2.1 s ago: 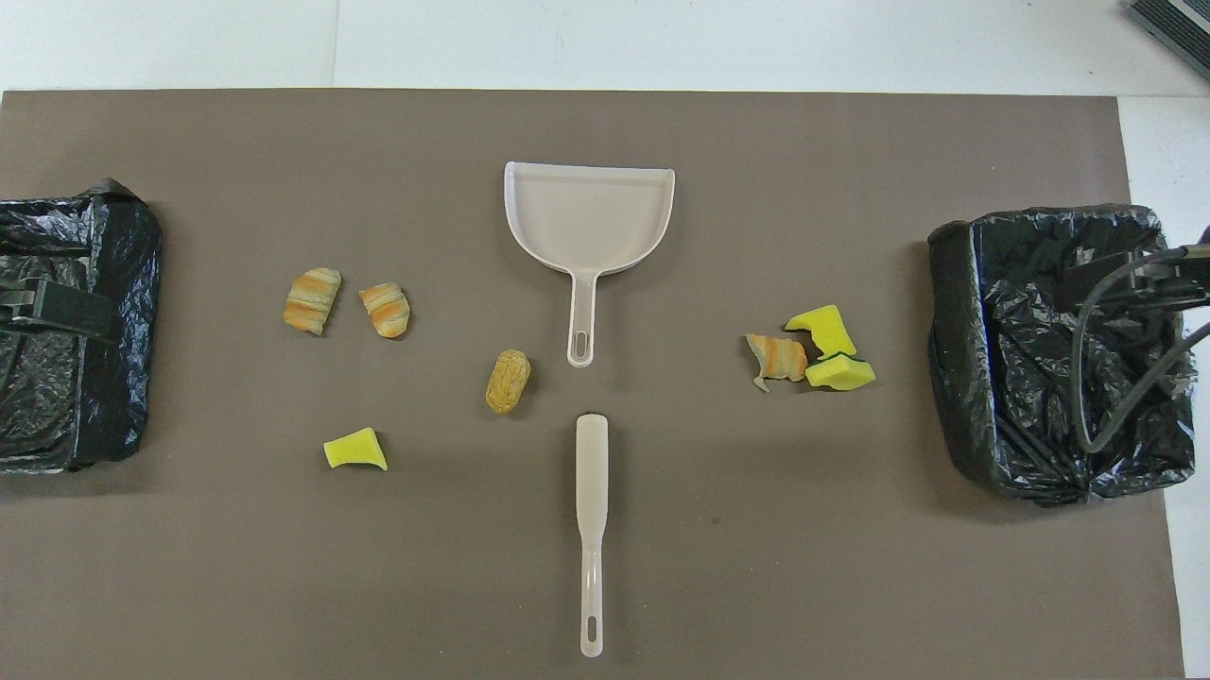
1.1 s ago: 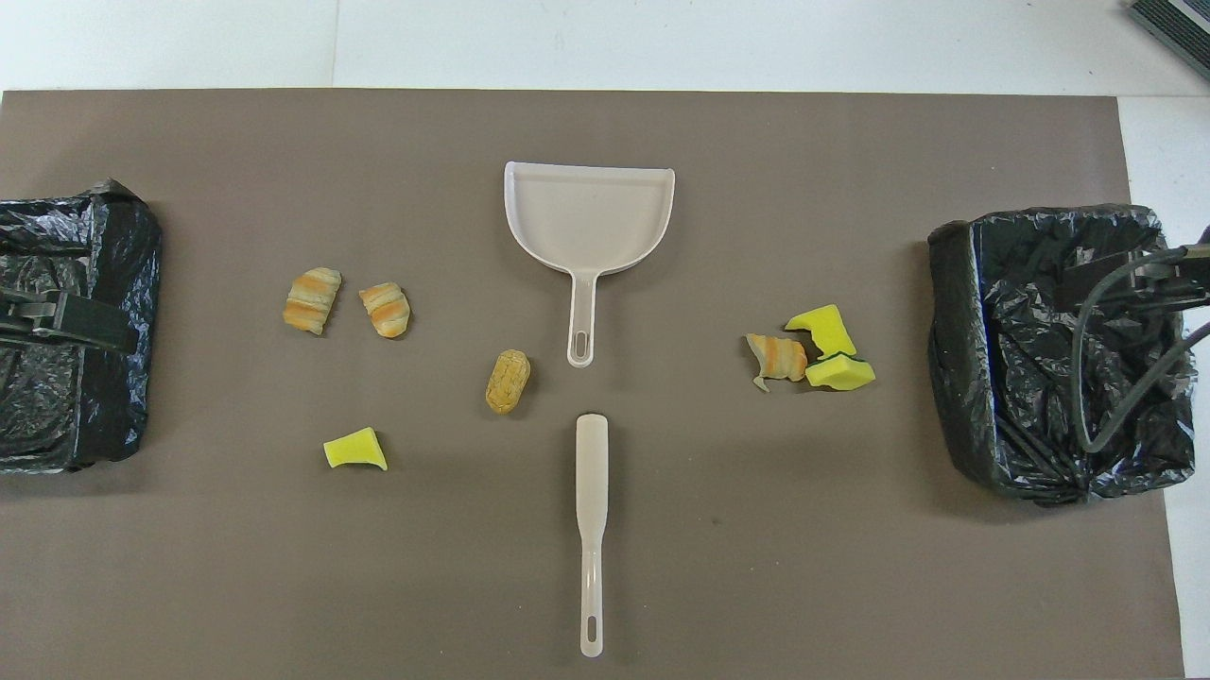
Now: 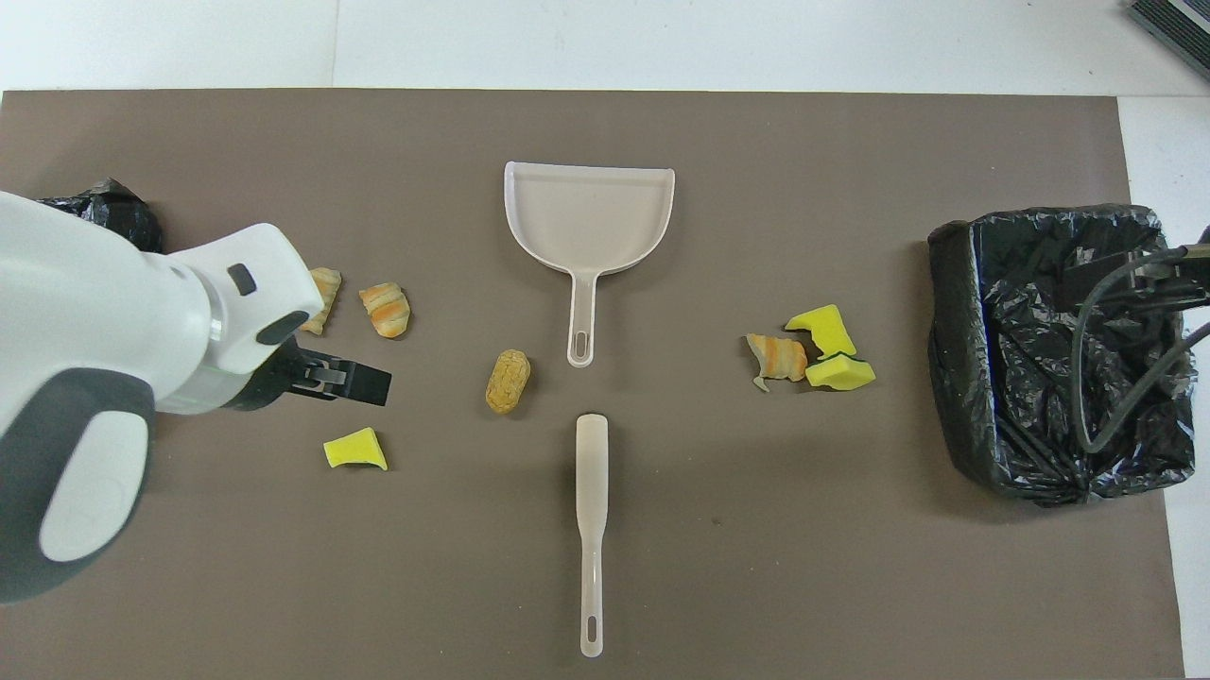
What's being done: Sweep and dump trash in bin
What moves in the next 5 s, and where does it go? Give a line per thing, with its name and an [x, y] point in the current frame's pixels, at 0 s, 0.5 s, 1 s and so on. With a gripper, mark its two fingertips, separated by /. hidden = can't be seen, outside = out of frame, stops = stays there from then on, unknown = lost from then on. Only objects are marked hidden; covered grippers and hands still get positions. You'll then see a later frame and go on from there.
beige dustpan: [588, 234] [588, 234] [588, 234] [588, 234] [588, 234] [588, 234] [588, 234] [588, 234] [590, 233] [601, 228] [618, 285]
beige hand brush: [592, 531] [592, 531] [592, 531] [592, 531] [592, 531] [546, 516] [468, 491] [391, 466] [301, 425] [227, 365] [230, 328]
robot's left gripper: [368, 385]/[280, 369] [531, 454]/[445, 451] [597, 542]/[522, 531] [631, 585]/[558, 577] [618, 583]/[565, 577] [601, 575]/[581, 573] [552, 565]/[531, 564] [440, 545]/[417, 543] [303, 481]/[280, 477] [204, 412]/[182, 407] [204, 367]/[186, 360]
robot's right gripper: [1165, 296]/[1062, 297] [1165, 296]/[1062, 297] [1159, 312]/[1057, 314] [1018, 269]/[919, 281] [802, 282]/[718, 284] [676, 300]/[601, 287] [622, 316]/[552, 304] [614, 323]/[546, 314] [594, 321]/[569, 318] [612, 311]/[588, 310] [708, 368]/[684, 381]

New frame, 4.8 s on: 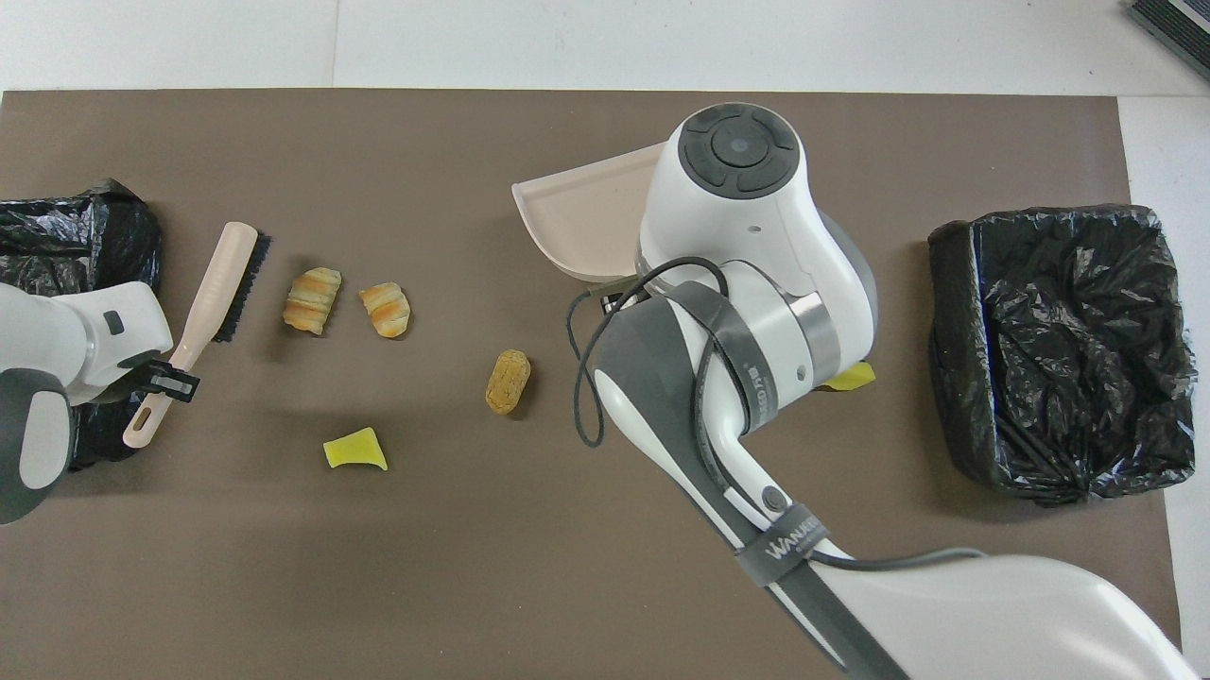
beige dustpan: [613, 225] [627, 368] [646, 429] [636, 434] [617, 438] [612, 434] [611, 434] [588, 438] [568, 439] stops
beige hand brush: [197, 331] [276, 323] [367, 339] [396, 365] [451, 402] [518, 446] [462, 464] [368, 487] [320, 502] [375, 484] [465, 473]
striped bread piece: [312, 300] [349, 306] [432, 333] [455, 349] [511, 387] [574, 433] [571, 435] [546, 441] [526, 444] [520, 443] [545, 458]
small striped bread piece: [386, 310] [395, 313] [462, 353] [487, 366] [544, 397] [613, 430] [613, 429] [590, 431] [569, 431] stops
golden oval nugget: [507, 382] [507, 382] [507, 382] [516, 387] [574, 418] [643, 457] [643, 457] [620, 457] [601, 455] [596, 452] [595, 437]
yellow sponge piece: [355, 450] [355, 450] [355, 450] [355, 450] [355, 450] [355, 450] hidden [355, 450] [355, 450] [407, 436] [495, 433]
robot's left gripper: [184, 377]/[164, 370] [254, 368]/[237, 358] [348, 382]/[333, 370] [375, 408]/[359, 397] [425, 440]/[409, 430] [511, 505]/[494, 494] [492, 512]/[471, 512] [395, 519]/[374, 529] [338, 546]/[318, 558] [390, 521]/[370, 528] [478, 506]/[459, 507]
robot's right gripper: [674, 321]/[649, 328] [727, 438]/[706, 455] [760, 483]/[747, 505] [752, 476]/[742, 499] [730, 466]/[722, 490] [728, 464]/[720, 487] [728, 464]/[719, 487] [703, 454]/[696, 478] [686, 455]/[680, 479] [680, 451]/[675, 475] [676, 449]/[671, 473]

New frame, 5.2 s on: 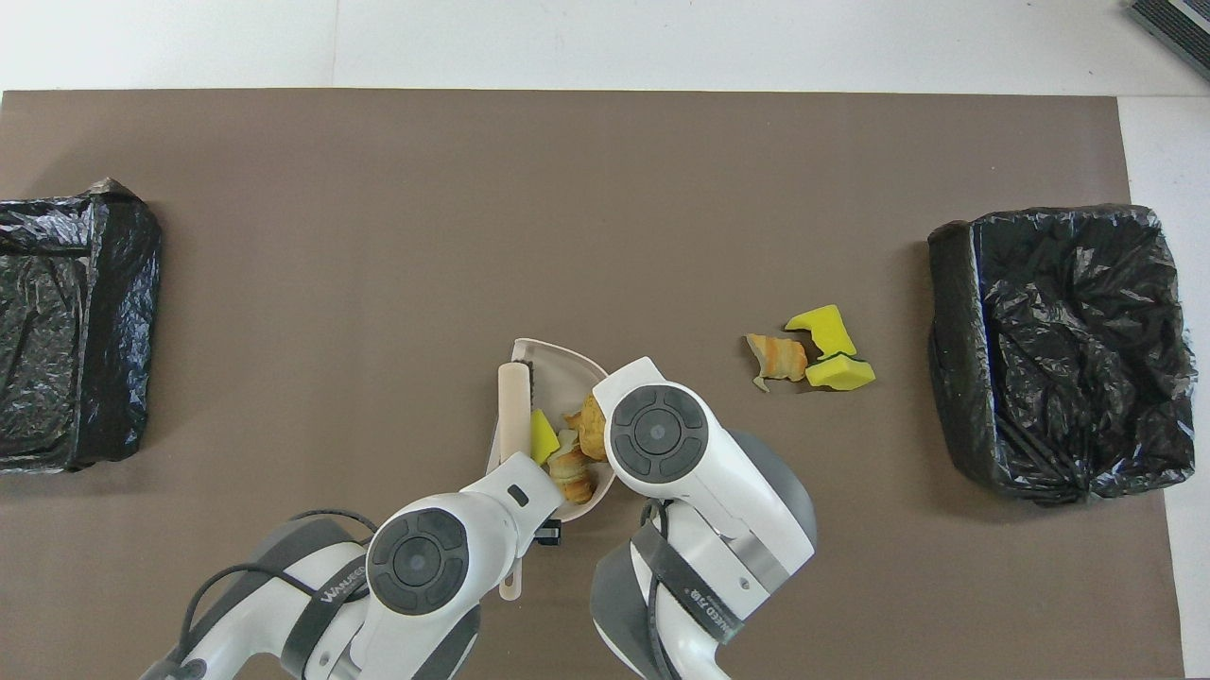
beige dustpan: [560, 436] [560, 436] [560, 433] [578, 396] [634, 341] [803, 317] [1033, 369] [1166, 392] [1201, 387] [1197, 370] [1156, 330]
beige hand brush: [512, 476] [508, 473] [458, 448] [404, 421] [365, 403] [392, 417] [507, 504] [541, 560] [542, 568] stops
striped bread piece: [569, 472] [580, 472] [578, 468] [590, 434] [642, 381] [820, 360] [1058, 411] [1179, 435] [1130, 428] [1044, 409] [1038, 393]
small striped bread piece: [582, 433] [589, 427] [587, 422] [604, 390] [656, 338] [818, 310] [1047, 358] [1176, 378] [1168, 373] [1121, 368] [1114, 359]
golden oval nugget: [596, 425] [579, 392] [574, 389] [592, 353] [647, 297] [806, 270] [1026, 315] [1155, 338] [1125, 336] [1052, 340] [1053, 342]
yellow sponge piece: [541, 438] [552, 446] [533, 451] [541, 415] [591, 360] [763, 345] [996, 394] [1130, 410] [1133, 394] [1094, 389] [1093, 393]
robot's left gripper: [522, 520]/[503, 520] [528, 522]/[509, 522] [474, 489]/[454, 492] [419, 471]/[398, 474] [382, 450]/[360, 454] [405, 458]/[383, 462] [540, 554]/[519, 557] [557, 613]/[536, 616] [566, 601]/[522, 607] [538, 513]/[463, 536] [420, 417]/[340, 431]
robot's right gripper: [676, 449]/[671, 473] [676, 449]/[671, 473] [676, 449]/[671, 473] [669, 433]/[660, 456] [731, 378]/[720, 401] [930, 343]/[925, 368] [1208, 382]/outside outside outside outside outside

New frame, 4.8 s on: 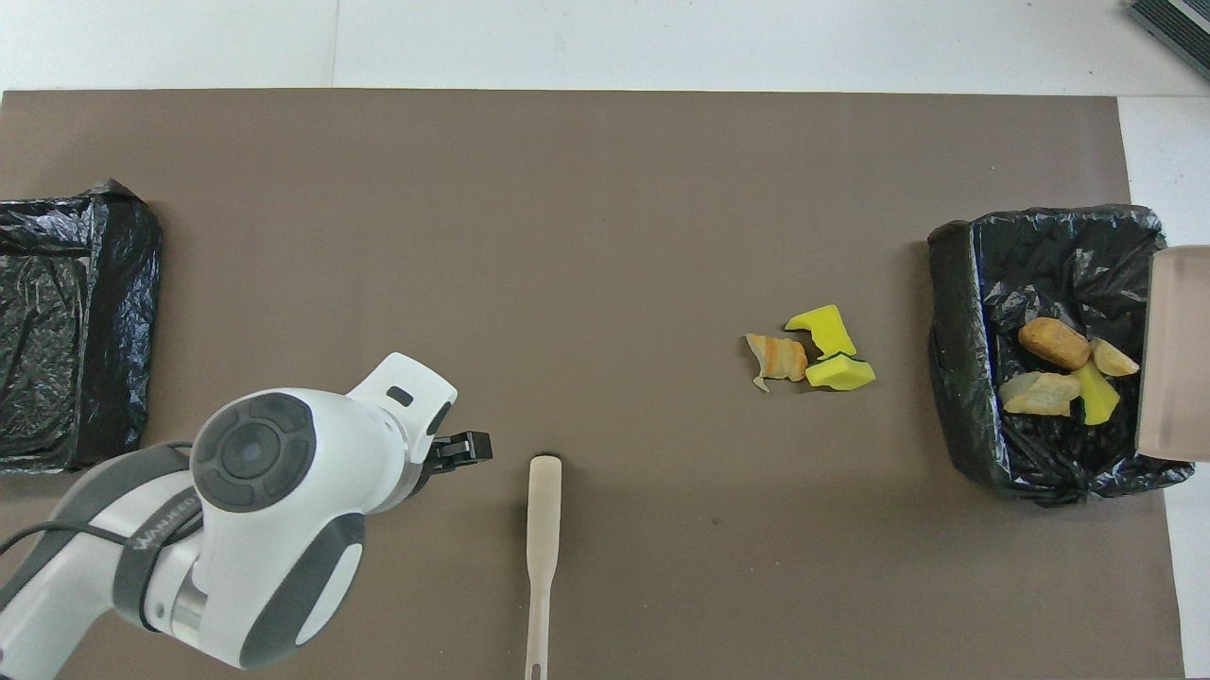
beige dustpan: [1195, 353] [1102, 298] [907, 271] [721, 269] [591, 294] [579, 280] [567, 285] stops
robot's left gripper: [472, 453]/[395, 471] [335, 368]/[252, 373] [177, 344]/[82, 340] [173, 325]/[73, 318] [182, 323]/[83, 317] [192, 325]/[93, 317] [186, 324]/[86, 318] stops
robot's right gripper: outside outside [990, 389]/[957, 397] [711, 363]/[683, 360] [603, 392]/[578, 390] [588, 378]/[565, 376] [582, 377]/[549, 375] [607, 385]/[535, 382] [609, 468]/[530, 464] [582, 575]/[506, 571] [580, 625]/[510, 622]

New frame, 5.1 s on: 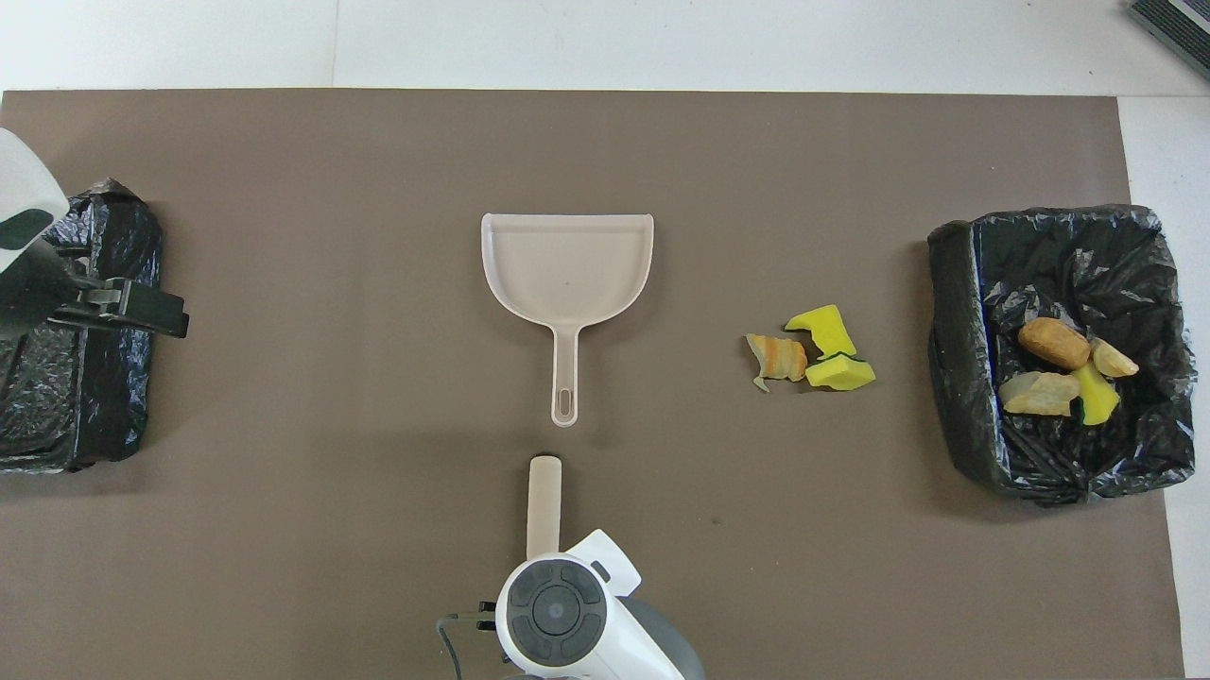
beige hand brush: [543, 570] [543, 570] [560, 560] [589, 545] [636, 562] [716, 539] [829, 475] [894, 432] [888, 425] [885, 419] [880, 414]
robot's left gripper: [176, 323]/[76, 318] [176, 323]/[76, 318] [176, 323]/[76, 318] [177, 323]/[77, 318] [273, 313]/[179, 301] [493, 315]/[418, 299] [589, 360]/[521, 343] [589, 378]/[542, 371] [578, 375]/[554, 372] [584, 374]/[549, 370] [566, 366]/[544, 361]
robot's right gripper: [584, 624]/[516, 620] [577, 634]/[521, 632] [556, 634]/[536, 633] [595, 615]/[573, 612] [656, 642]/[633, 638] [719, 641]/[695, 637] [852, 516]/[828, 514] [903, 498]/[880, 496] [910, 486]/[888, 484] [898, 473]/[876, 471] [896, 467]/[874, 464]

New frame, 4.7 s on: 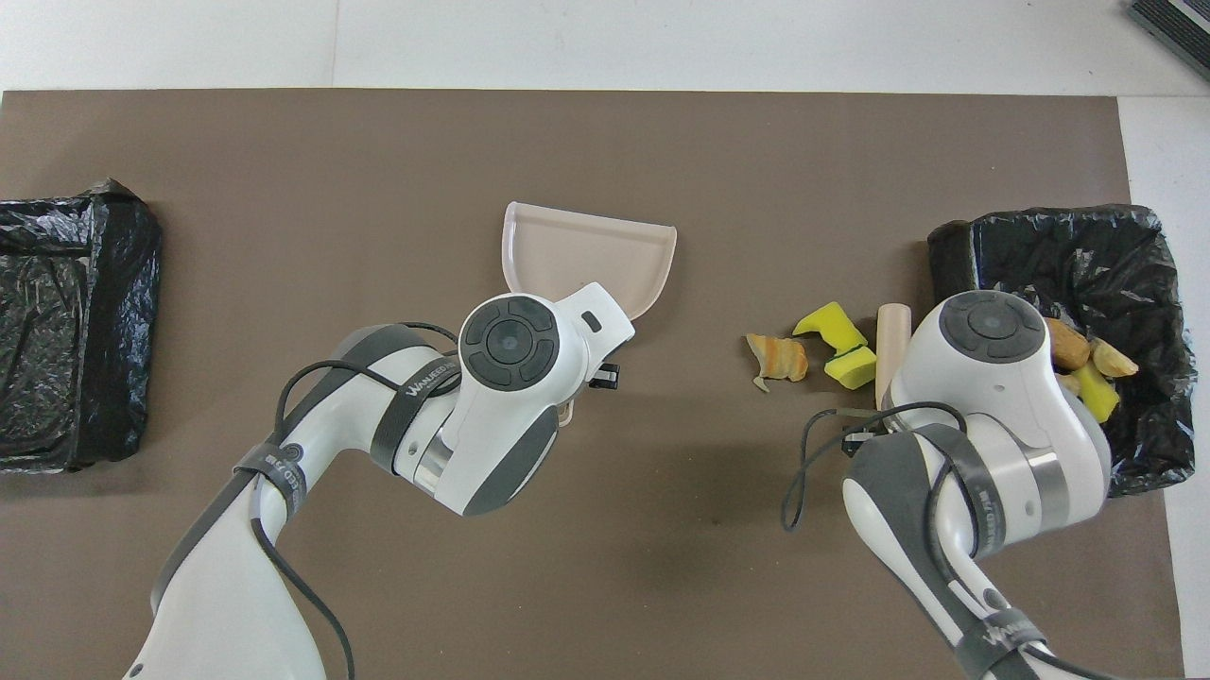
beige dustpan: [584, 283] [570, 255] [531, 249] [529, 309] [536, 353] [548, 351] [555, 347] [550, 345] [541, 342] [530, 336] [485, 314]
beige hand brush: [887, 416] [874, 412] [834, 400] [772, 399] [715, 399] [644, 404] [589, 418] [587, 428] [586, 446] [607, 454] [627, 481]
torn striped bread piece: [777, 359] [777, 359] [772, 357] [713, 348] [661, 339] [595, 317] [551, 308] [546, 312] [545, 314] [530, 304] [485, 281]
yellow sponge piece: [830, 327] [825, 325] [795, 323] [737, 317] [686, 313] [628, 307] [584, 312] [579, 321] [581, 323] [566, 315] [519, 292]
yellow sponge piece: [853, 368] [842, 368] [815, 363] [752, 359] [696, 357] [623, 360] [560, 362] [554, 370] [562, 376] [551, 368] [503, 349]
robot's left gripper: [579, 374]/[554, 370] [540, 349]/[518, 340] [466, 338]/[446, 322] [421, 351]/[413, 328] [423, 378]/[420, 355] [439, 377]/[436, 354] [454, 366]/[452, 343] [449, 362]/[448, 339] [439, 360]/[438, 337] [423, 352]/[422, 329] [384, 333]/[383, 310]
robot's right gripper: [901, 470]/[880, 467] [888, 467]/[867, 464] [848, 454]/[828, 451] [770, 455]/[751, 452] [715, 456]/[697, 450] [648, 454]/[630, 448] [568, 484]/[549, 480] [604, 487]/[585, 483] [602, 514]/[581, 511] [628, 521]/[607, 519] [680, 525]/[657, 523]

